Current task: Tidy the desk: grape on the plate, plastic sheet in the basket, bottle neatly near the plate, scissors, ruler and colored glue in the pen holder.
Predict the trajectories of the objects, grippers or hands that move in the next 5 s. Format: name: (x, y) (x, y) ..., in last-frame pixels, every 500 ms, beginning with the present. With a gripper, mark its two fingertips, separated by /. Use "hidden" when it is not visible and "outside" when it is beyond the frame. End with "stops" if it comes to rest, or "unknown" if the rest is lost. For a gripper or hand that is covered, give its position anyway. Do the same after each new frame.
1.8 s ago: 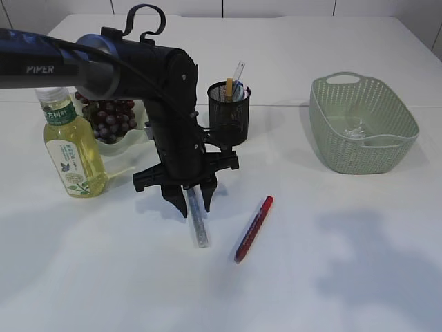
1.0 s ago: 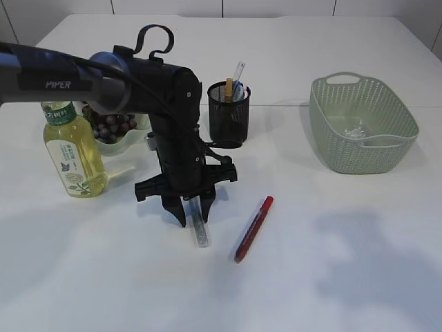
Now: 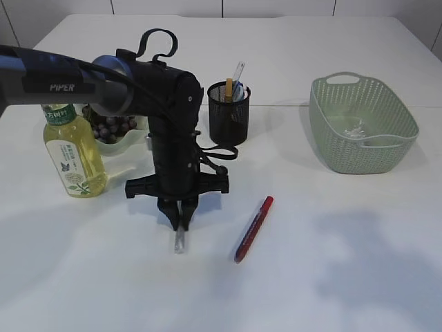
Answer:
silver glitter glue pen: (182, 222) (178, 215) (185, 168) (197, 121) (207, 67) (213, 38) (210, 44) (216, 53) (218, 60) (218, 64) hidden
robot's left gripper: (182, 227)/(185, 226) (179, 215)/(182, 216) (189, 162)/(192, 163) (193, 154)/(197, 155) (215, 79)/(219, 79) (217, 48)/(221, 49) (221, 55)/(224, 55) (226, 65)/(228, 65) (225, 67)/(229, 68) (223, 70)/(231, 71) (221, 69)/(232, 69)

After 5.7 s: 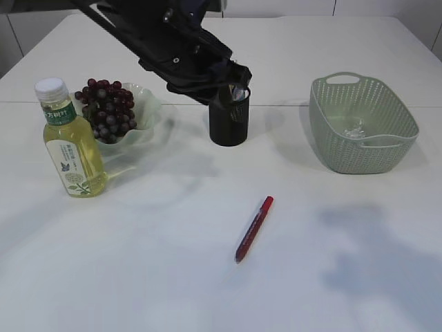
robot's left gripper: (214, 100)/(228, 103) (220, 161)/(235, 164) (257, 212)/(272, 218) (247, 227)/(261, 234) (244, 224)/(258, 231) (245, 225)/(259, 230) (249, 229)/(264, 234) (247, 234)/(261, 239) (243, 236)/(262, 242) stops

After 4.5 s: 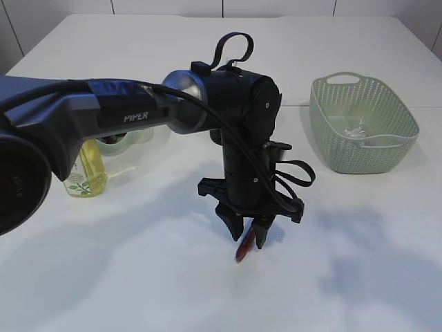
red glue pen: (254, 229) (254, 229) (254, 229) (254, 229) (252, 228) (254, 218) (241, 192) (217, 156) (206, 117) (200, 79) (198, 83)
robot's left gripper: (242, 237)/(262, 243) (243, 237)/(261, 243) (242, 242)/(259, 248) (241, 241)/(256, 247) (240, 242)/(254, 248) (244, 242)/(247, 243) (251, 199)/(254, 199) (206, 173)/(208, 174) (195, 141)/(198, 142) (198, 110)/(200, 111) (203, 121)/(206, 120)
robot's right gripper: outside outside outside outside outside outside (425, 206)/outside (389, 142)/(433, 151) (373, 93)/(415, 107) (308, 80)/(342, 92) (260, 74)/(282, 79)

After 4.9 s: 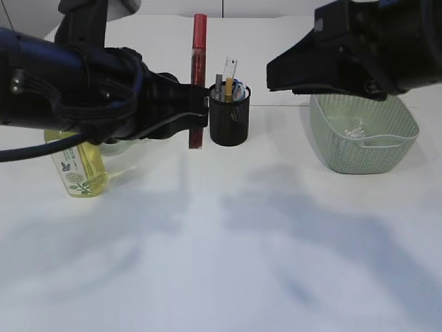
red glue pen: (198, 82) (198, 88) (197, 101) (197, 100) (201, 95) (210, 84) (218, 78) (224, 75) (229, 74) (237, 73) (238, 82)
robot's left gripper: (202, 119)/(204, 119) (203, 125)/(205, 125) (200, 137)/(203, 137) (201, 136)/(204, 135) (206, 136)/(209, 136) (215, 121)/(218, 120) (225, 121)/(228, 121) (232, 115)/(235, 114) (234, 114)/(237, 113) (241, 120)/(244, 119) (241, 120)/(244, 120)
robot's right gripper: (267, 76)/(290, 82) (255, 73)/(276, 78) (226, 81)/(256, 96) (232, 43)/(251, 65) (225, 55)/(244, 71) (220, 50)/(239, 67) (218, 47)/(236, 64) (218, 46)/(236, 63) (214, 51)/(231, 67) (211, 53)/(228, 69) (214, 44)/(231, 62)

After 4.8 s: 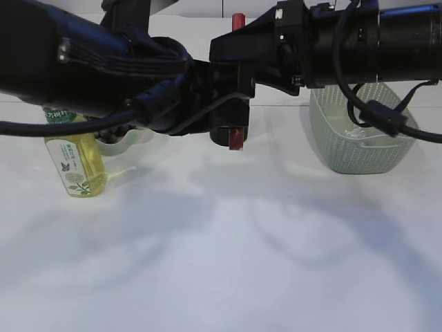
red glue pen: (238, 82) (238, 83) (238, 85) (238, 85) (238, 85) (239, 85) (239, 85) (239, 86) (242, 88) (252, 95) (264, 70)
robot's left gripper: (241, 120)/(244, 120) (241, 120)/(244, 120) (242, 122)/(244, 122) (242, 123)/(244, 122) (241, 123)/(246, 122) (237, 123)/(250, 121) (237, 122)/(252, 120) (230, 129)/(255, 124) (192, 110)/(217, 104) (111, 109)/(138, 113) (77, 78)/(105, 85)
robot's right gripper: (213, 51)/(230, 66) (215, 44)/(231, 60) (221, 51)/(227, 56) (221, 51)/(227, 56) (221, 51)/(227, 56) (221, 52)/(227, 56) (221, 52)/(227, 56) (222, 53)/(227, 57) (225, 55)/(230, 59) (232, 65)/(238, 67) (265, 48)/(273, 46)

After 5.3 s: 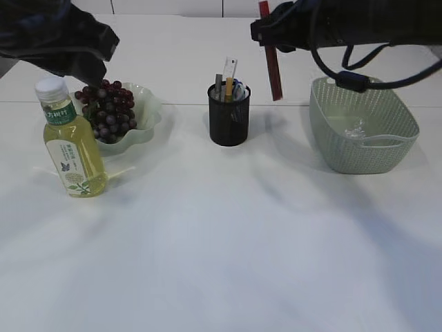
red glue pen: (271, 50) (238, 29) (227, 41) (226, 56) (228, 64) (227, 73) (224, 99) (221, 104) stops
robot's left gripper: (71, 68)/(99, 77) (67, 53)/(95, 63) (77, 34)/(103, 44) (78, 30)/(104, 40) (82, 26)/(107, 36) (85, 22)/(111, 32) (85, 22)/(111, 31) (81, 17)/(107, 27) (88, 22)/(114, 31) (114, 29)/(140, 32) (39, 19)/(68, 26)
robot's right gripper: (255, 34)/(262, 32) (225, 6)/(232, 4) (217, 24)/(224, 23) (217, 37)/(223, 35) (219, 50)/(225, 48) (218, 50)/(224, 48) (216, 50)/(227, 48) (218, 35)/(230, 35) (196, 14)/(208, 17) (277, 70)/(299, 69) (334, 24)/(374, 18)

